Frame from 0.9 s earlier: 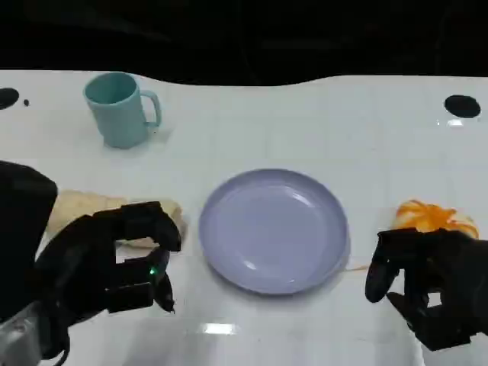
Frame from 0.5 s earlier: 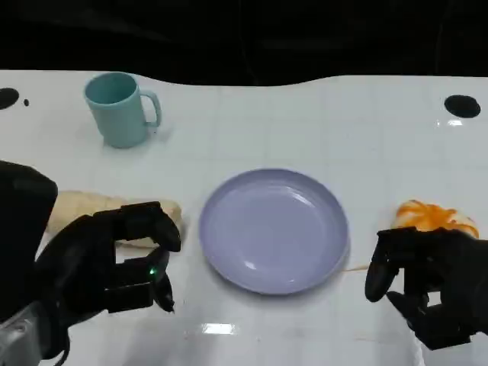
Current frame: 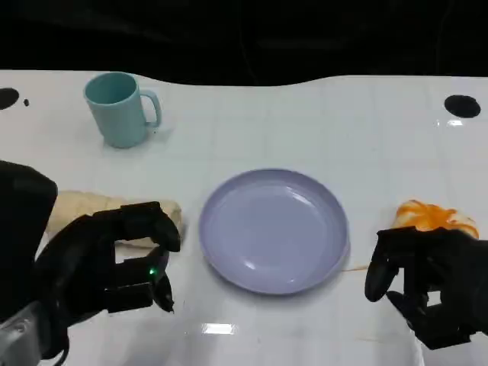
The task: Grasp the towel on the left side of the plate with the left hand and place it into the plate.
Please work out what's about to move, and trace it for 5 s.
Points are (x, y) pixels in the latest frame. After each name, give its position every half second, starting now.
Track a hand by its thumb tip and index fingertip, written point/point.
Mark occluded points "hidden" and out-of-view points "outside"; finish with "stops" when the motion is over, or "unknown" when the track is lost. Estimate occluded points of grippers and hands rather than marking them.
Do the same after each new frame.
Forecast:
rolled beige towel: (111, 218) (111, 218) (111, 218) (111, 218) (111, 218) (108, 222) (113, 207) (149, 189) (205, 191) (251, 218) (270, 225)
left black robot hand: (170, 310)/(176, 249) (170, 282)/(177, 214) (171, 254)/(178, 178) (147, 250)/(164, 177) (129, 244)/(151, 193) (123, 241)/(145, 210) (127, 228)/(151, 196) (164, 214)/(188, 179) (219, 219)/(246, 182) (255, 241)/(291, 197) (260, 245)/(303, 181)
right black robot hand: (389, 294)/(372, 298) (386, 293)/(369, 298) (384, 293)/(367, 297) (380, 294)/(364, 299) stops

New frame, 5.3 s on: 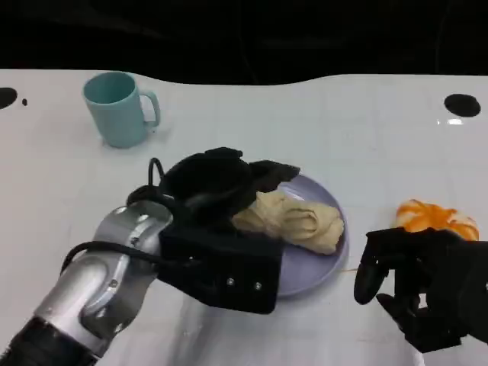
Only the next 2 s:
left black robot hand: (257, 240)/(298, 171) (258, 223)/(279, 160) (184, 281)/(204, 227) (165, 310)/(182, 252) (154, 328)/(169, 267)

